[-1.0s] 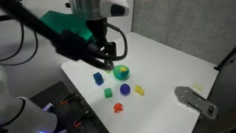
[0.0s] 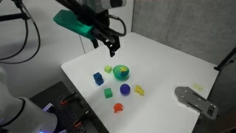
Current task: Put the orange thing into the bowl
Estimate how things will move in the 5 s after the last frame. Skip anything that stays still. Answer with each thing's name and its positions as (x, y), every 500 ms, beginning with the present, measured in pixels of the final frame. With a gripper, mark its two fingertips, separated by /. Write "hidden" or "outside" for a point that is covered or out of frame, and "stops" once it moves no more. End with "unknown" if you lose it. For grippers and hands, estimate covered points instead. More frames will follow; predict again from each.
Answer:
orange toy: (118, 108) (118, 108) (118, 108) (118, 108) (118, 108) (118, 108) (118, 108) (118, 108) (118, 104) (119, 101) (119, 97)
gripper: (112, 57)/(97, 49) (117, 67)/(105, 59) (124, 77)/(112, 70) (125, 88)/(115, 80) (125, 89)/(115, 80) (126, 96)/(116, 87) (122, 101)/(114, 92) (123, 108)/(116, 98) (122, 111)/(115, 102) (120, 107)/(117, 103) (121, 96)/(118, 93)

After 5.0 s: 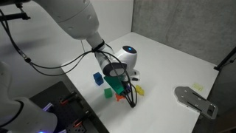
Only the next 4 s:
orange toy: (119, 97) (118, 79) (116, 69) (116, 68) (117, 70) stops
gripper: (121, 96)/(118, 93) (120, 78)/(117, 75) (116, 67)/(113, 65) (117, 67)/(114, 66) (120, 68)/(114, 65) (123, 65)/(115, 60) (129, 61)/(119, 55) (127, 63)/(116, 57) (118, 55)/(107, 48)

